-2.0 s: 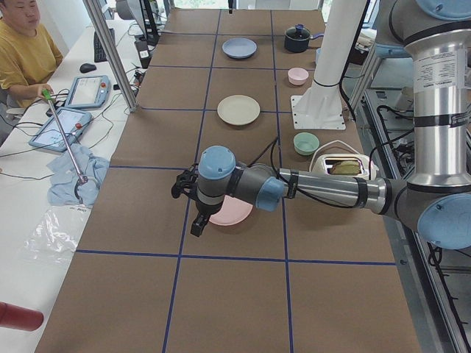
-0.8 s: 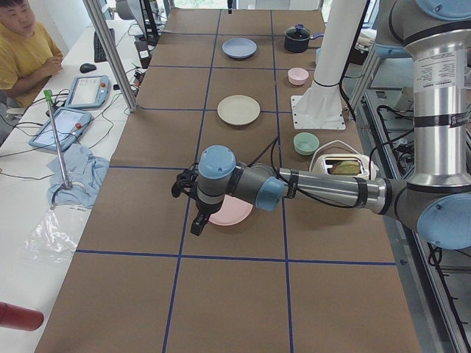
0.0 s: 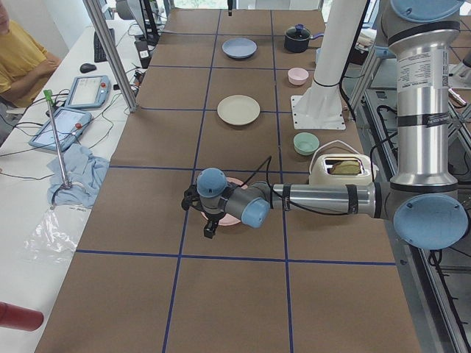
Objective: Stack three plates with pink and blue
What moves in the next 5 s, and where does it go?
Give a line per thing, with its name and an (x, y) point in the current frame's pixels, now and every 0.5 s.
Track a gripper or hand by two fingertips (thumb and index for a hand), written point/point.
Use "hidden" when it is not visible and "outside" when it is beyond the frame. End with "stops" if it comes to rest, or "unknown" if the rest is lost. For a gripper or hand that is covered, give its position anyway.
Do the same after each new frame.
pink plate: (226, 201) (229, 200) (230, 196) (230, 192) (229, 179) (234, 150) (239, 122) (242, 101) (240, 106) stops
human hand on the left: (54, 62)/(58, 67) (51, 65)/(56, 69) (51, 67)/(55, 71) (51, 70)/(55, 72) stops
robot's left gripper: (213, 233)/(222, 212) (217, 236)/(225, 216) (216, 234)/(222, 216) (222, 225)/(223, 220) (220, 197)/(221, 196) (222, 145)/(222, 144) (237, 119)/(237, 118) (240, 116)/(240, 115) (239, 118)/(239, 114) (238, 118)/(238, 105) (236, 116)/(236, 101)
robot's right gripper: (231, 15)/(231, 11) (232, 18)/(232, 13) (232, 18)/(232, 14) (233, 18)/(232, 14) (232, 18)/(232, 14) (232, 19)/(231, 14) (233, 20)/(232, 15) (233, 21)/(232, 16) (234, 22)/(233, 18) (236, 25)/(235, 21) (243, 31)/(241, 26)

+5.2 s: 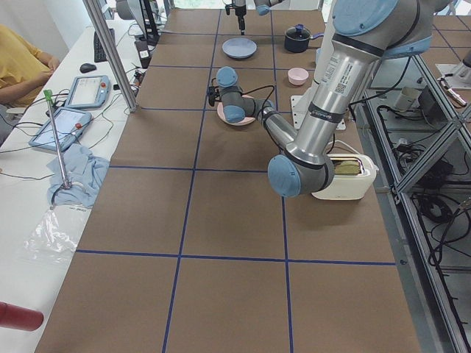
blue plate: (239, 48) (239, 48) (239, 48) (238, 49) (236, 52) (239, 69) (242, 87) (242, 97) (241, 99) (240, 101) (239, 105)
robot's left gripper: (235, 116)/(235, 101) (235, 116)/(235, 101) (235, 117)/(235, 101) (235, 117)/(235, 101) (235, 117)/(235, 102) (234, 119)/(234, 104) (222, 127)/(224, 111) (215, 132)/(218, 116) stops
robot's right gripper: (244, 34)/(242, 29) (239, 38)/(237, 32) (237, 42)/(236, 36) (237, 43)/(236, 41) (236, 39)/(236, 39) (234, 41)/(234, 41) (240, 73)/(241, 73) (249, 88)/(249, 88) (247, 92)/(247, 91) (245, 91)/(245, 91) (241, 90)/(244, 88)

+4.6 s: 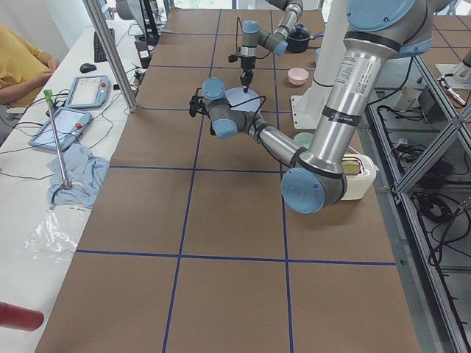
robot's left gripper: (215, 132)/(218, 116) (216, 135)/(219, 118) (213, 154)/(220, 138) (201, 190)/(214, 173) (187, 224)/(204, 207) (186, 231)/(203, 213) (186, 231)/(203, 212) (187, 231)/(203, 212) (188, 235)/(203, 215) (188, 238)/(203, 217) (185, 238)/(200, 216)
robot's right gripper: (245, 91)/(245, 91) (238, 85)/(243, 83) (231, 64)/(237, 60) (234, 39)/(236, 34) (235, 21)/(236, 16) (237, 15)/(237, 9) (238, 16)/(237, 10) (237, 16)/(236, 10) (236, 14)/(236, 9) (234, 11)/(234, 5) (234, 8)/(234, 2)

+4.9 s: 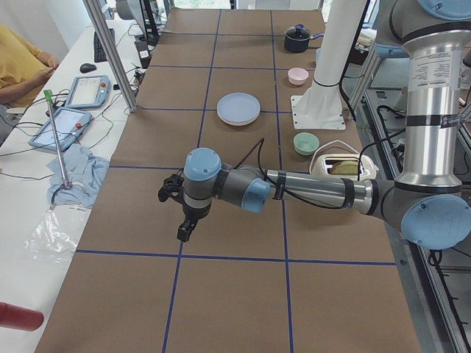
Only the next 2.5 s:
robot's left gripper: (186, 238)/(200, 216) (182, 236)/(197, 214) (180, 238)/(194, 215) (178, 236)/(193, 214) (176, 236)/(192, 214) (177, 239)/(192, 217)

